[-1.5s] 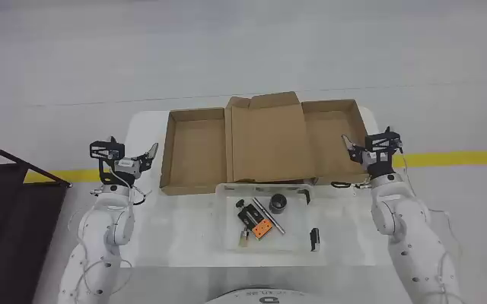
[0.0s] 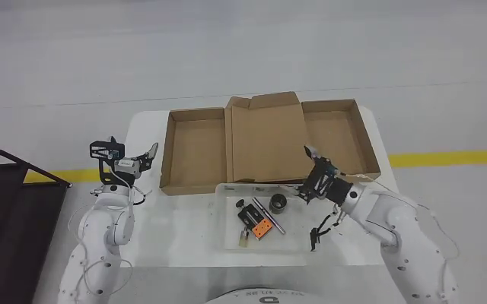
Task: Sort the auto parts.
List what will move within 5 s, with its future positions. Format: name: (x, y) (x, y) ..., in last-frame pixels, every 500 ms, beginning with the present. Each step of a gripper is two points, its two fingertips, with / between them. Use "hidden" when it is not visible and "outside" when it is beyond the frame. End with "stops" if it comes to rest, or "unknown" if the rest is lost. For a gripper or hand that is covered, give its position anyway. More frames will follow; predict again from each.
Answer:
dark metal cylinder: (278, 204) (278, 204) (278, 204) (278, 204) (274, 211) (274, 210) (273, 209) (272, 209) (267, 212) (269, 198) (305, 161)
silver metal rod: (269, 216) (269, 216) (269, 216) (269, 216) (265, 219) (264, 219) (264, 219) (264, 220) (260, 222) stops
small yellowish roller with metal stem: (243, 237) (243, 237) (243, 237) (243, 237) (237, 237) (234, 236) stops
right gripper: (279, 185)/(305, 146) (277, 197)/(297, 163) (275, 208)/(289, 180) (272, 215)/(283, 192) (272, 220)/(279, 199) (271, 219)/(277, 200) (269, 218)/(275, 199) (267, 217)/(272, 198) (263, 219)/(266, 200) (264, 207)/(270, 187) (297, 167)/(311, 147)

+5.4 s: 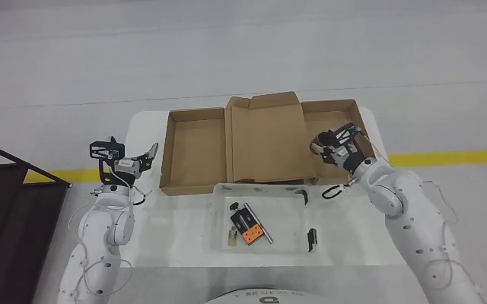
dark metal cylinder: (322, 143) (319, 140) (317, 138) (321, 135) (332, 134) (343, 132) (351, 131) stops
silver metal rod: (259, 223) (259, 223) (259, 223) (259, 223) (259, 223) (259, 223) (259, 223) (259, 223) (259, 224) (264, 221) (268, 218)
left gripper: (112, 136)/(157, 143) (112, 136)/(157, 143) (112, 136)/(157, 143) (113, 134)/(160, 142) (146, 141)/(188, 163) (198, 174)/(223, 205) (243, 210)/(249, 242) (251, 213)/(255, 240) (250, 217)/(253, 240) (249, 216)/(252, 237) (248, 215)/(251, 233)
right gripper: (312, 145)/(329, 132) (310, 148)/(335, 131) (308, 151)/(341, 130) (304, 162)/(339, 134) (301, 168)/(336, 137) stops

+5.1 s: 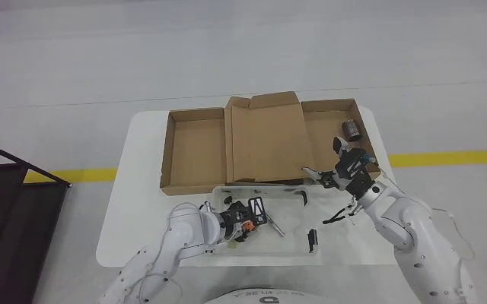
black and orange clamp: (242, 217) (246, 217) (255, 208) (250, 210) (243, 181) (196, 154) (202, 154) (208, 155) stops
left gripper: (247, 215)/(251, 233) (250, 215)/(253, 233) (253, 210)/(256, 228) (248, 211)/(251, 229) (240, 186)/(247, 201) (194, 153)/(205, 166) (199, 152)/(210, 165) (201, 147)/(216, 164) (216, 151)/(236, 179) (245, 172)/(255, 211) (259, 184)/(265, 224)

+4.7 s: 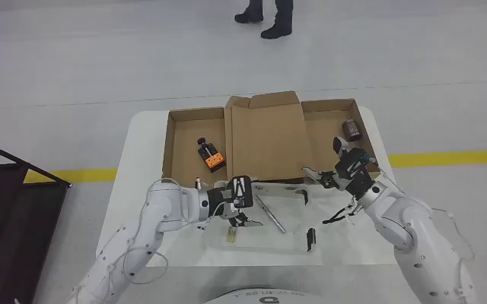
silver metal rod: (269, 214) (269, 214) (269, 214) (269, 214) (269, 214) (270, 214) (270, 214) (271, 212) (272, 209) (269, 204) (266, 200)
left gripper: (256, 180)/(263, 224) (261, 186)/(266, 224) (265, 192)/(270, 224) (266, 200)/(269, 222) (266, 205)/(266, 219) (266, 207)/(265, 215) (267, 207)/(266, 214) (268, 207)/(266, 213) (269, 204)/(268, 211) (266, 200)/(265, 207) (263, 196)/(263, 204)

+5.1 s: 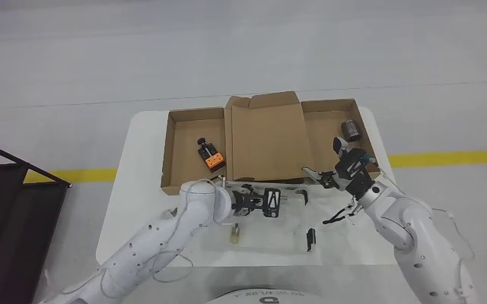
silver metal rod: (264, 199) (226, 178) (195, 168) (193, 177) stops
small yellowish roller with metal stem: (235, 234) (242, 235) (249, 236) (259, 237) (273, 239) (290, 240) (296, 241) stops
left gripper: (260, 195)/(260, 203) (222, 175)/(224, 182) (190, 157)/(198, 166) (191, 148)/(208, 168) (226, 160)/(235, 196) (261, 175)/(260, 222) (236, 165)/(246, 210) (196, 152)/(219, 192) stops
right gripper: (301, 168)/(336, 137) (301, 168)/(336, 137) (301, 168)/(336, 137) (301, 168)/(336, 137) (301, 168)/(336, 137) (301, 168)/(336, 137) (292, 183)/(321, 146) (275, 210)/(294, 166) (271, 223)/(284, 181) (274, 234)/(280, 193) (276, 243)/(276, 203)

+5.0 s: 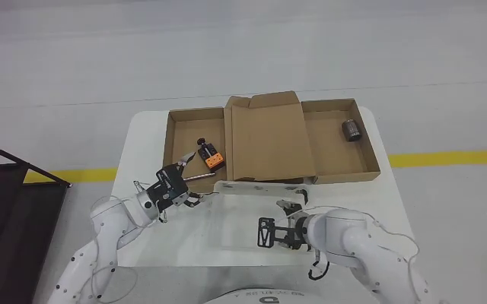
small yellowish roller with metal stem: (294, 241) hidden hidden hidden (295, 244) (298, 244) (299, 244) (299, 244) (301, 244) (306, 245) (310, 246)
clear plastic bin: (263, 217) (264, 218) (264, 219) (264, 219) (265, 219) (267, 219) (269, 219) (269, 219) (271, 219) (275, 220) (279, 220)
left gripper: (196, 151)/(218, 192) (196, 151)/(218, 192) (196, 151)/(218, 192) (196, 151)/(218, 192) (196, 151)/(218, 192) (196, 151)/(218, 192) (205, 157)/(226, 199) (192, 164)/(216, 204) (182, 171)/(207, 205) (200, 181)/(217, 210) (217, 192)/(227, 216)
right gripper: (276, 243)/(276, 202) (278, 247)/(276, 208) (280, 249)/(277, 212) (284, 241)/(283, 202) (285, 235)/(286, 196) (280, 232)/(283, 194) (281, 223)/(286, 193) (290, 219)/(297, 192) (296, 224)/(305, 190) (297, 229)/(308, 190) (298, 234)/(311, 189)

